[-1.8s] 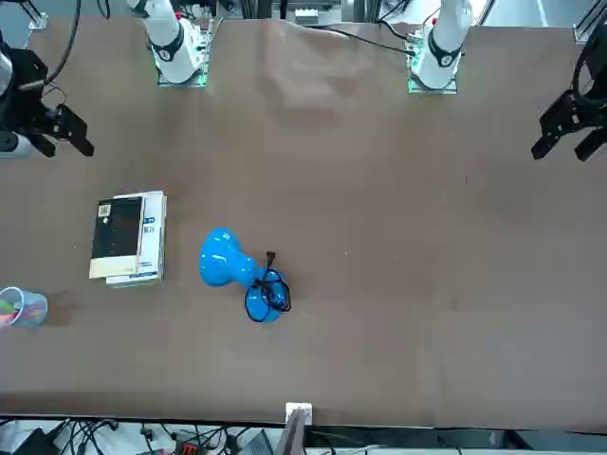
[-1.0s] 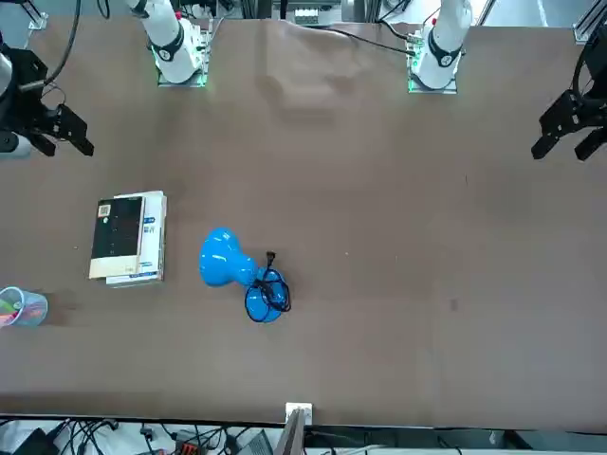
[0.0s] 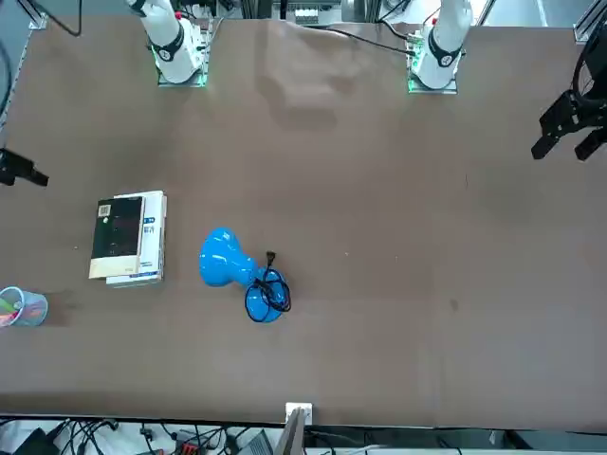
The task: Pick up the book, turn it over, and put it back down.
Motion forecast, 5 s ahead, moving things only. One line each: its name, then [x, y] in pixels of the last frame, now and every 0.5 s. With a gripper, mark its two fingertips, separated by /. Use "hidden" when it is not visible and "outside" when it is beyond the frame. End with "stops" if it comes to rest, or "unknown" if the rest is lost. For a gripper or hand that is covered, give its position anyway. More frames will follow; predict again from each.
left gripper: [46, 184]/[11, 184] [44, 206]/[23, 210] [49, 218]/[42, 216] [61, 227]/[57, 224] [74, 233]/[70, 231] [81, 237]/[78, 234] [90, 240]/[87, 237] [97, 241]/[93, 238] stops

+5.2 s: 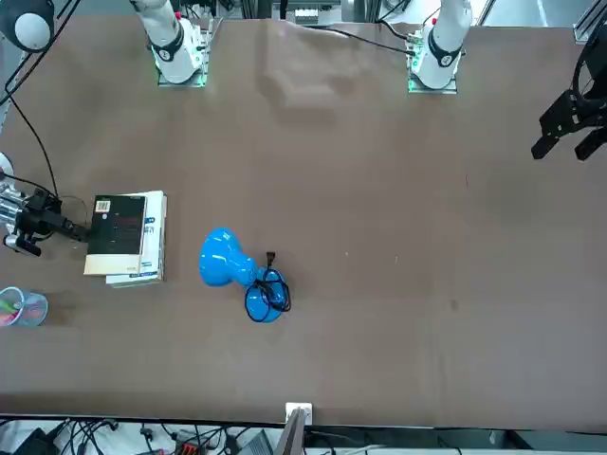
dark book with cream band: [115, 235] [110, 233] [105, 232] [101, 229] [96, 225] [90, 222] [81, 218] [78, 219] [74, 220] hidden [91, 227]
left gripper: [96, 237]/[94, 235] [90, 235]/[88, 233] [83, 234]/[81, 232] [78, 231]/[76, 229] [74, 227]/[72, 225] [70, 226]/[68, 224] [63, 223]/[61, 221] [64, 224]/[62, 223] [64, 225]/[62, 225] [73, 227]/[70, 227] [95, 228]/[92, 227]

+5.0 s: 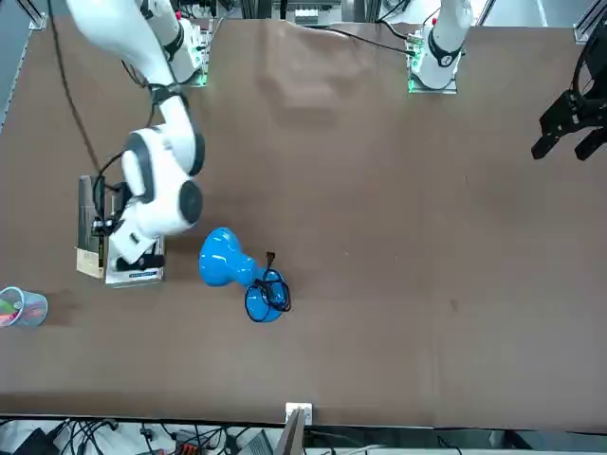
dark book with cream band: [91, 227] [104, 227] [117, 226] [120, 231] [125, 234] stops
left gripper: [95, 228]/[92, 227] [113, 228]/[110, 227] [127, 226]/[124, 224] [131, 230]/[128, 228] [138, 232]/[136, 230] [138, 232]/[136, 230] [139, 232]/[137, 230] [139, 231]/[138, 229] [140, 231]/[138, 229] [144, 231]/[142, 229] [147, 230]/[144, 228]

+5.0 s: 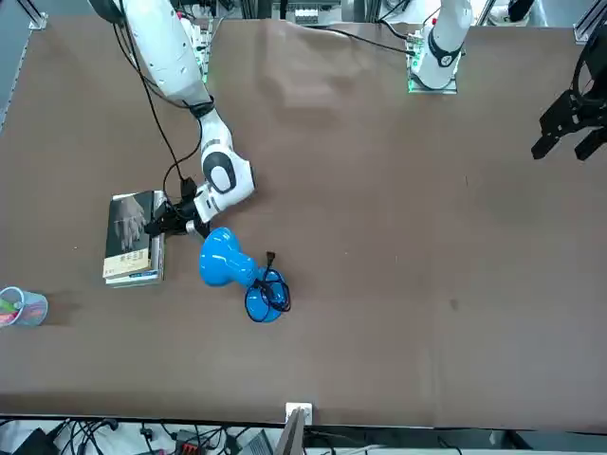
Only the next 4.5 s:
left gripper: [147, 230]/[144, 228] [155, 237]/[142, 226] [155, 238]/[137, 225] [156, 238]/[134, 224] [157, 231]/[138, 219] [156, 214]/[123, 204] [133, 199]/[97, 192] [109, 185]/[71, 180] [97, 159]/[58, 157] [97, 133]/[59, 131]

